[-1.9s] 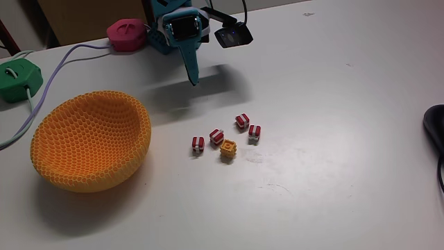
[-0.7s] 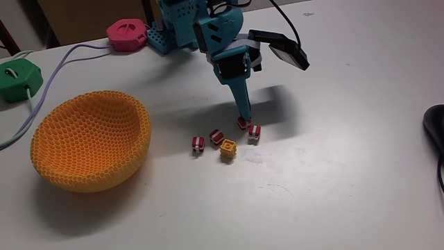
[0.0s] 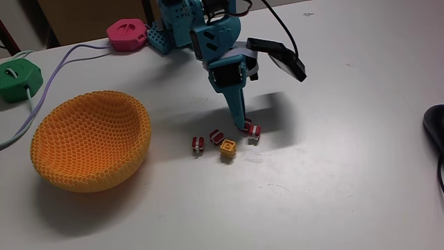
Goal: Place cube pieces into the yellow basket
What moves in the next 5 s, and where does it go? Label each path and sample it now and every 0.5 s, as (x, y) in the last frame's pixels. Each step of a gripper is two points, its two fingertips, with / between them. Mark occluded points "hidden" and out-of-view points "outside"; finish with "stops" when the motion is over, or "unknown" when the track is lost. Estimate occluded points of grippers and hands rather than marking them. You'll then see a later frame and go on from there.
red and white cube: (246, 125) (246, 122) (171, 138) (96, 154) (98, 152) (99, 151) (99, 151) (99, 150) stops
yellow cube: (228, 149) (228, 149) (228, 149) (228, 149) (228, 149) (222, 142) (213, 132) (183, 135) (140, 147) (105, 156) (105, 156)
teal gripper: (241, 129)/(243, 119) (245, 126)/(248, 119) (159, 112)/(177, 110) (72, 99)/(105, 101) (188, 130)/(205, 120) (224, 140)/(235, 127) (208, 136)/(219, 126) (205, 132)/(218, 122) (211, 129)/(227, 116) (213, 130)/(232, 115) (210, 142)/(229, 128)

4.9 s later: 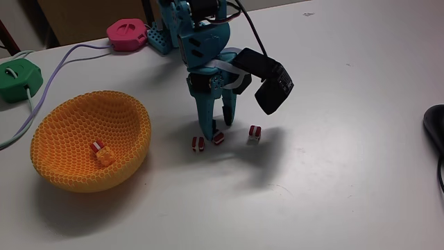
red and white cube: (98, 147) (98, 147) (98, 147) (98, 147) (95, 147) (94, 147) (94, 147) (94, 147) (94, 147) (87, 150) (87, 150)
red and white cube: (217, 137) (219, 137) (207, 125) (128, 129) (108, 141) (108, 145) (108, 145) (108, 145) (108, 145) (112, 149) (112, 149)
red and white cube: (198, 144) (198, 144) (198, 144) (198, 144) (198, 144) (200, 144) (203, 144) (204, 139) (102, 101) (100, 147) (100, 147)
teal gripper: (210, 140)/(229, 126) (210, 149)/(230, 135) (202, 138)/(213, 130) (99, 111)/(133, 109) (174, 113)/(202, 103) (200, 128)/(224, 118) (198, 139)/(215, 133) (196, 140)/(210, 135) (82, 100)/(112, 99) (179, 104)/(212, 95) (253, 121)/(277, 106)

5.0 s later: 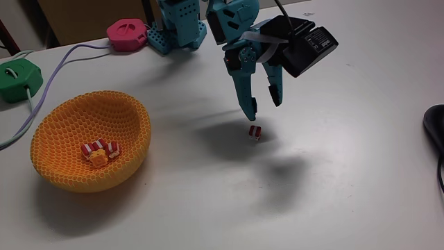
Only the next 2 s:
red and white cube: (255, 133) (255, 133) (259, 130) (198, 136) (137, 141)
teal gripper: (253, 121)/(277, 106) (246, 135)/(268, 123) (253, 136)/(266, 128) (211, 123)/(222, 117) (170, 109)/(179, 107)

